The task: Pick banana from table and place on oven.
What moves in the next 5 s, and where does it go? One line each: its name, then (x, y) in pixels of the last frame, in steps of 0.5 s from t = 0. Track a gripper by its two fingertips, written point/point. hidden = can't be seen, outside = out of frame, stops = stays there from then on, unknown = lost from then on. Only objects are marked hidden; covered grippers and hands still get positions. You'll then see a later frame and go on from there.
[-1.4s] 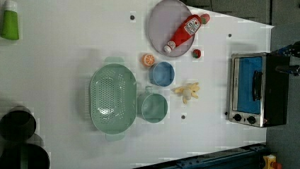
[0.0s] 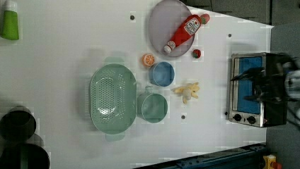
peeled toy banana: (187, 92) (187, 92) (187, 92) (187, 92) (193, 90) (208, 85) (252, 85) (294, 78) (296, 88) (291, 94) (287, 91)
black robot gripper: (231, 80)/(243, 98) (212, 84)/(224, 101) (193, 89)/(205, 104) (179, 93)/(190, 105) (186, 92)/(194, 98) (199, 87)/(207, 93) (243, 86)/(253, 94) (288, 77)/(298, 86) (290, 88)/(299, 96) (284, 95)/(292, 103) outside

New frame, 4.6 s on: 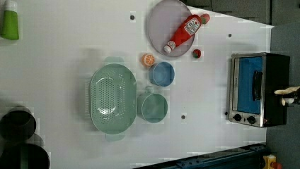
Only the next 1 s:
peeled toy banana: (289, 95) (287, 91) (283, 91)

